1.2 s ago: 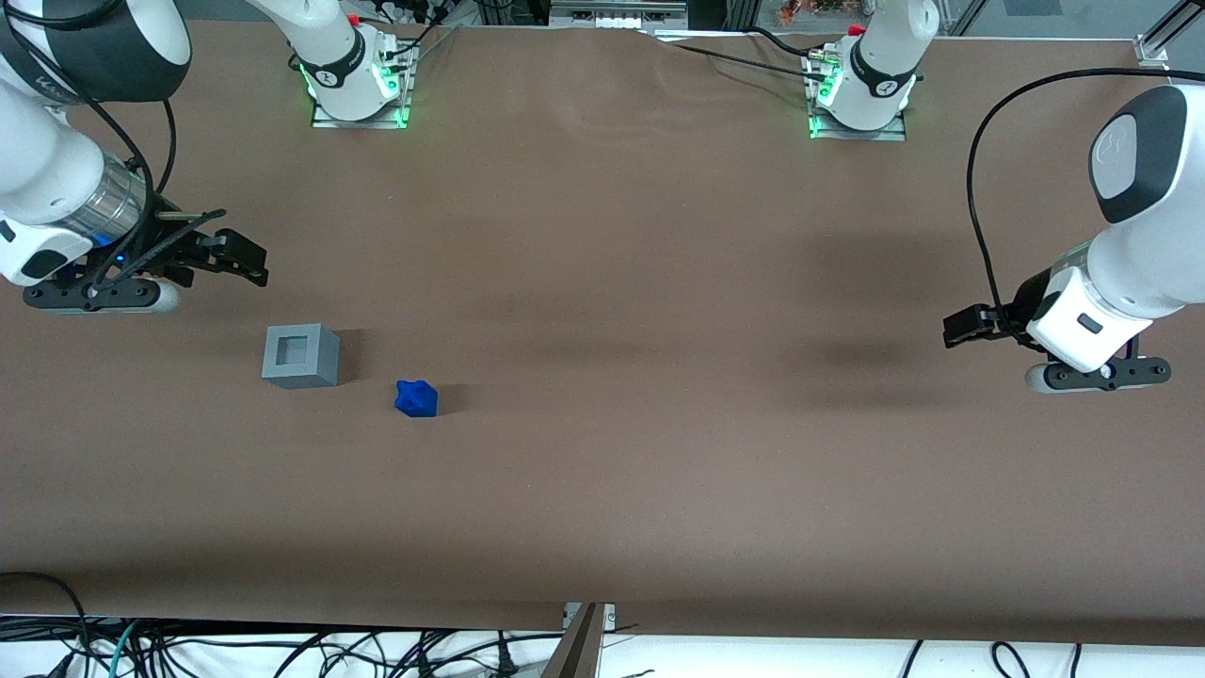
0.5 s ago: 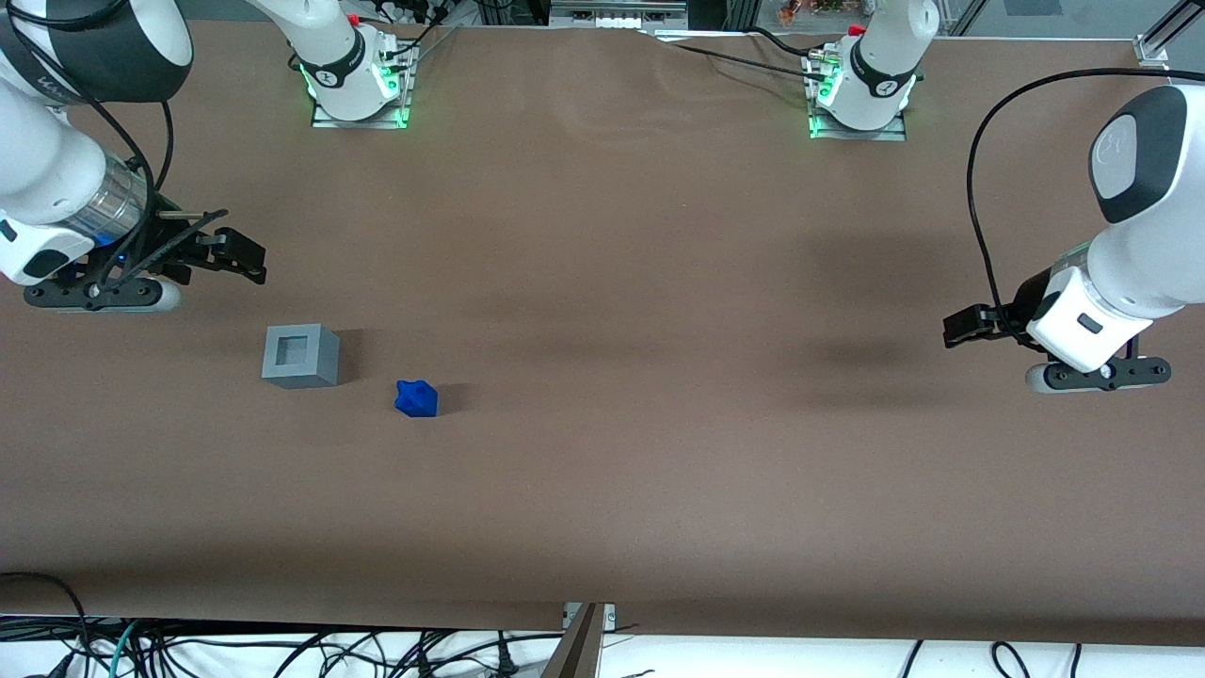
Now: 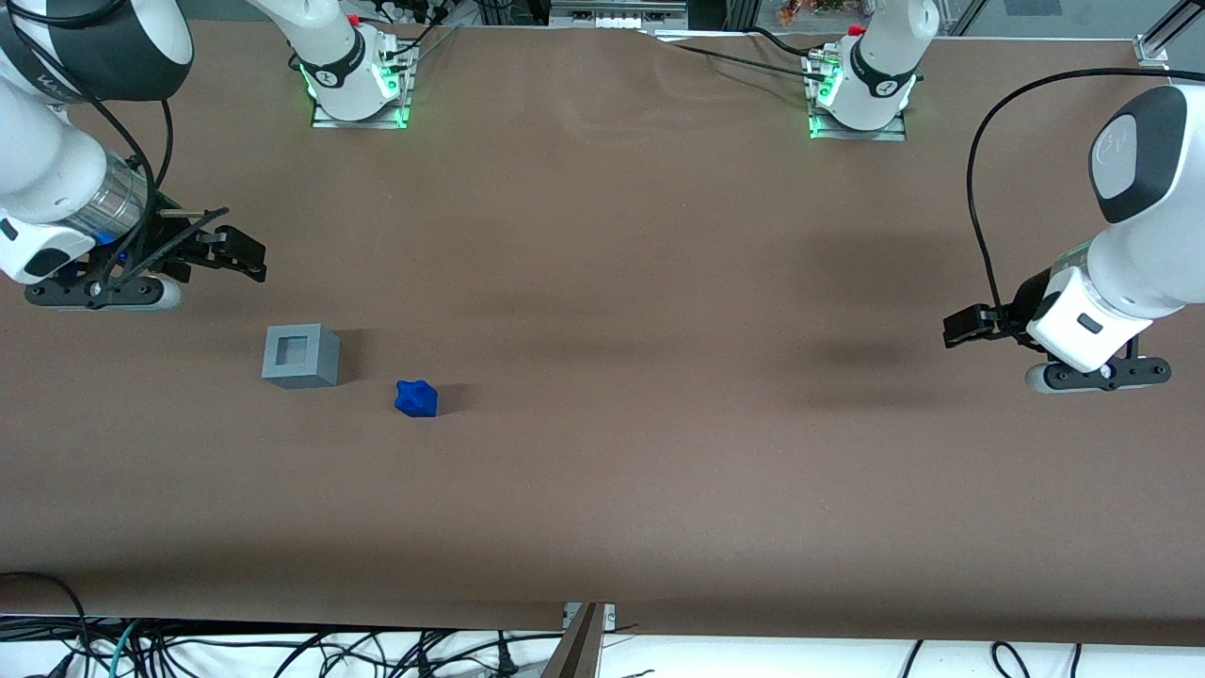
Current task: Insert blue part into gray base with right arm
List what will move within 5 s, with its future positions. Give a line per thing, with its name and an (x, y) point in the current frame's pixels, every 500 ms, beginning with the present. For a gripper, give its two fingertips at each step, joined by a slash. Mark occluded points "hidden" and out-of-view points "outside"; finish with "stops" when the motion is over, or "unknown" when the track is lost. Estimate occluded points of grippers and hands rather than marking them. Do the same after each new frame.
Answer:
blue part: (416, 399) (416, 399) (416, 399) (416, 399) (416, 399) (416, 399) (417, 399) (383, 389) (333, 373) (293, 361) (279, 357)
gripper: (191, 277)/(260, 276) (193, 269)/(262, 268) (219, 272)/(287, 269) (345, 334)/(401, 336) (386, 365)/(437, 369) (384, 386)/(433, 390) (395, 398)/(430, 401) (394, 396)/(421, 398) (296, 374)/(327, 371) (269, 364)/(299, 360) (251, 365)/(281, 361)

